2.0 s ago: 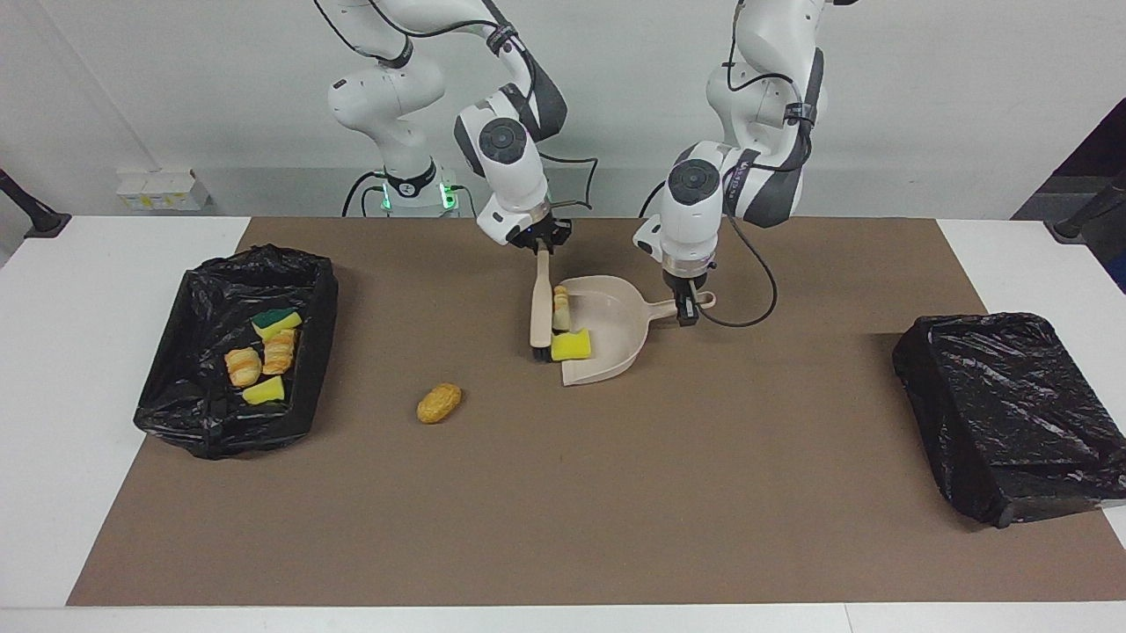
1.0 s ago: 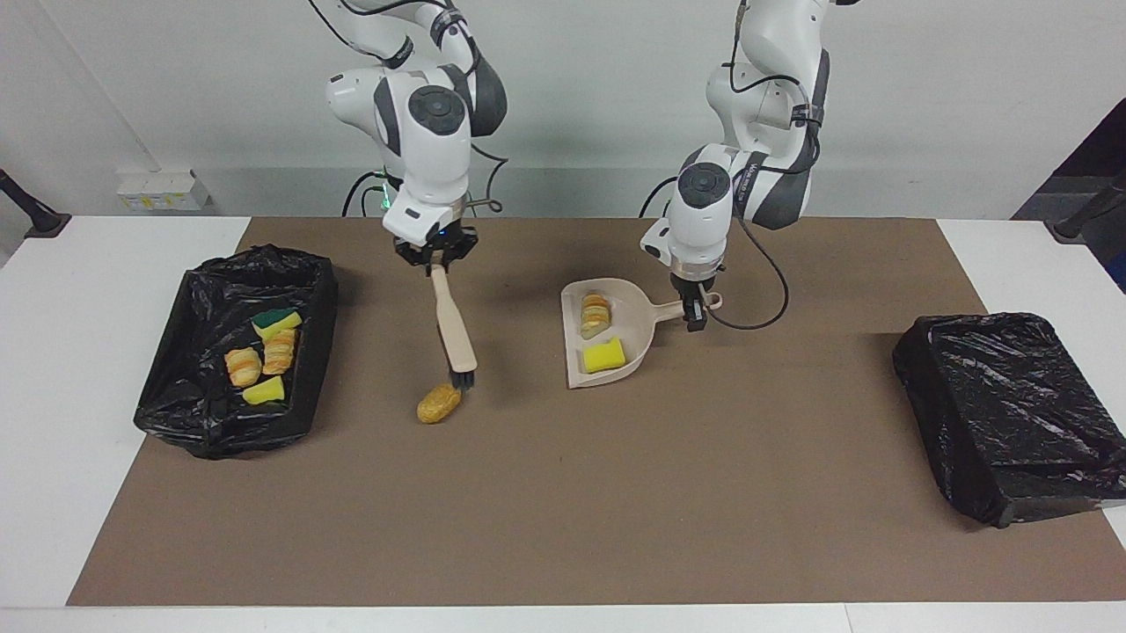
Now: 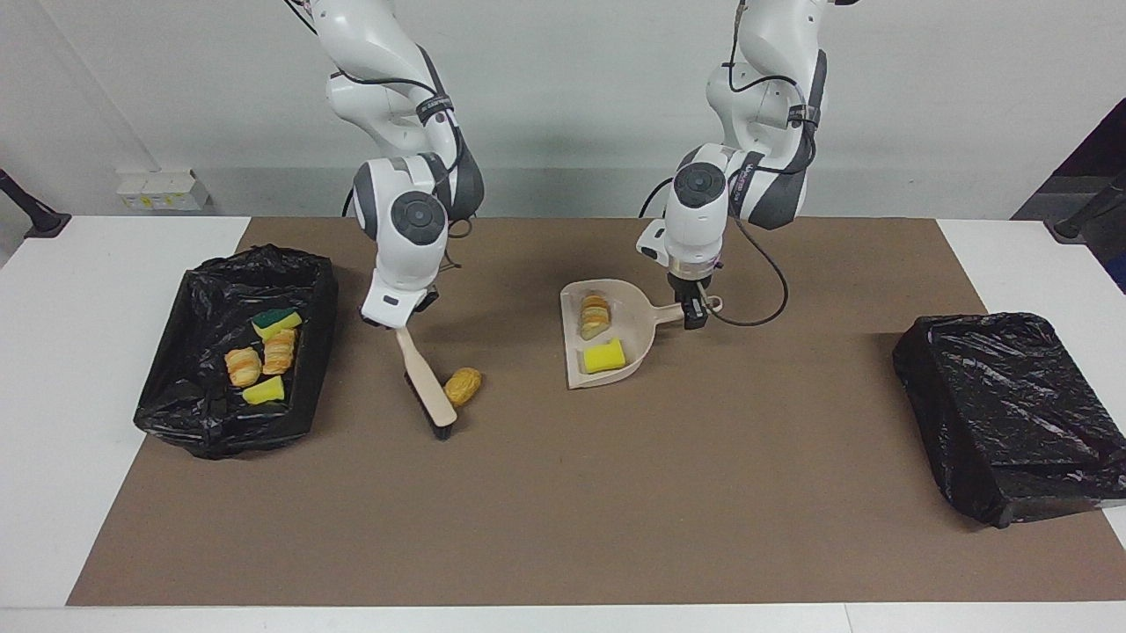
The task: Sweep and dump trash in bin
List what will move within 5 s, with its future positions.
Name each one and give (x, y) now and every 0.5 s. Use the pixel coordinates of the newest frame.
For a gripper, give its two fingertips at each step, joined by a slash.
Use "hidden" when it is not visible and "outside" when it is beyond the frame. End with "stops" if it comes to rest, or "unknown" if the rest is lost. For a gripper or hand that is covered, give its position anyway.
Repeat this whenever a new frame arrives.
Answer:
beige hand brush: (424, 378) (505, 344) (536, 335) (569, 315) (509, 283) (455, 277) (441, 267) (489, 257) (579, 260) stops
beige dustpan: (614, 329) (612, 329) (611, 327) (612, 326) (625, 323) (670, 327) (713, 330) (778, 332) (1002, 325) (1051, 321) (1059, 333)
yellow sponge piece: (603, 355) (605, 354) (607, 355) (626, 346) (634, 344) (681, 350) (727, 355) (799, 356) (1045, 345) (1094, 337) (1092, 351)
striped croissant: (595, 315) (593, 313) (591, 314) (604, 313) (608, 307) (653, 311) (694, 314) (756, 314) (973, 307) (1020, 302) (1021, 316)
golden oval bread roll: (461, 387) (532, 352) (558, 346) (602, 339) (605, 340) (650, 344) (695, 348) (765, 349) (1011, 342) (1057, 335) (1053, 351)
robot's left gripper: (680, 303)/(689, 328) (671, 302)/(679, 323) (671, 306)/(676, 319) (671, 306)/(675, 318) (676, 308)/(679, 321) (721, 315)/(724, 328) (812, 314)/(819, 327) (949, 301)/(963, 315) (1067, 282)/(1086, 294) (1115, 270)/outside outside
robot's right gripper: (394, 324)/(407, 319) (485, 289)/(498, 286) (541, 284)/(554, 281) (574, 264)/(587, 261) (487, 224)/(502, 223) (401, 222)/(416, 221) (460, 204)/(474, 202) (564, 213)/(577, 213) (570, 218)/(582, 217) (576, 220)/(588, 219) (572, 221)/(592, 220)

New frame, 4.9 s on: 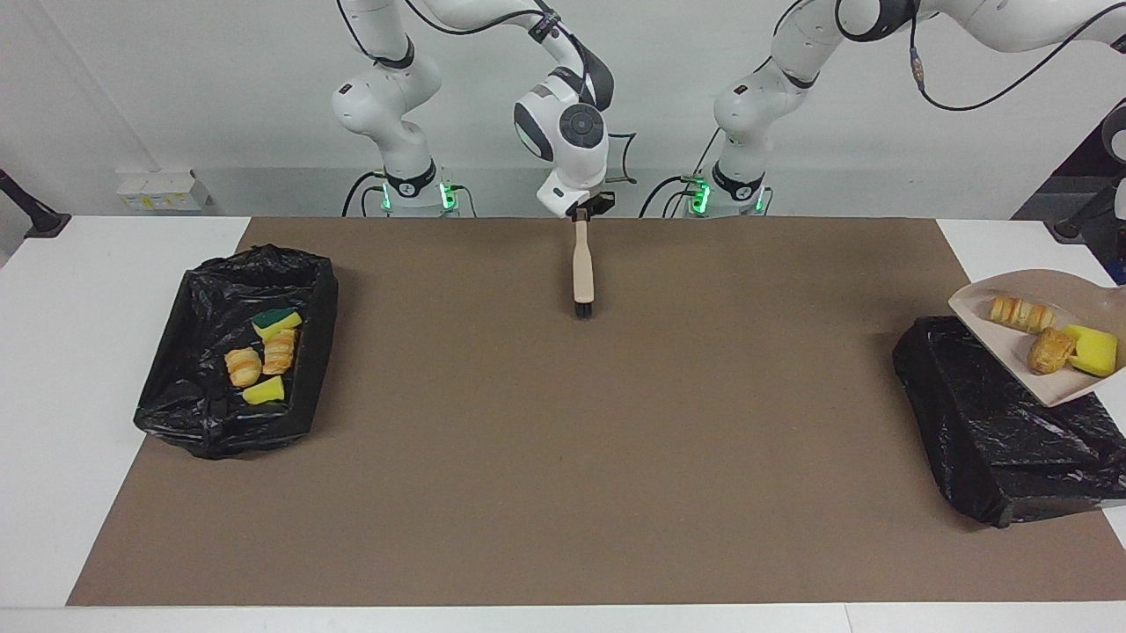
beige dustpan: (1059, 332) (1061, 337) (1081, 371) (1089, 357) (1061, 346) (948, 349) (821, 356) (701, 368) (624, 387) (614, 394) (603, 415)
yellow sponge piece: (1091, 350) (1096, 357) (1098, 400) (1037, 406) (994, 408) stops
striped croissant: (1020, 315) (1026, 320) (1039, 352) (1015, 348) (998, 345) hidden (1005, 352) stops
golden oval bread roll: (1052, 350) (1056, 355) (1054, 389) (995, 375) (954, 364) hidden (954, 364) stops
robot's left gripper: outside outside outside outside outside (986, 323)/(993, 340) (800, 316)/(808, 330) (706, 319)/(717, 329) (644, 325)/(659, 330) (610, 329)/(626, 330) (598, 354)/(613, 356)
robot's right gripper: (574, 220)/(589, 219) (557, 238)/(600, 234) (488, 282)/(538, 284) (396, 302)/(449, 307) (306, 255)/(365, 263) (252, 191)/(318, 198) (233, 194)/(299, 196) (235, 202)/(301, 203) (238, 209)/(303, 211) stops

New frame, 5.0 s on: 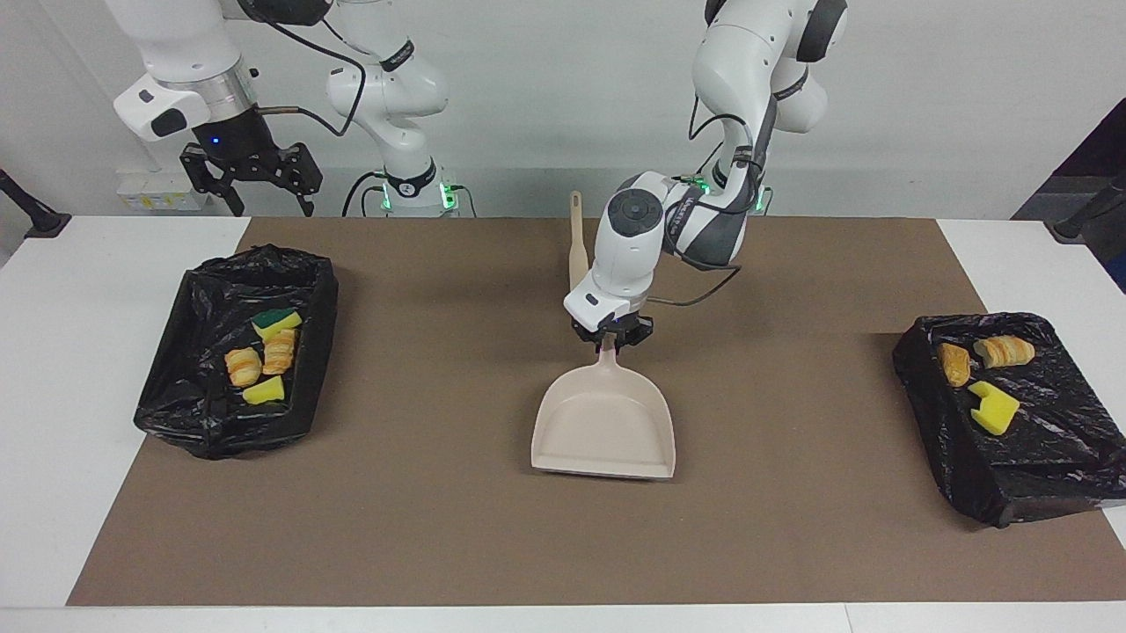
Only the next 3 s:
robot's left gripper: (598, 354)/(614, 355) (584, 350)/(608, 350) (601, 343)/(650, 343) (750, 318)/(806, 325) (845, 255)/(909, 267) (859, 224)/(925, 237) (867, 223)/(933, 236)

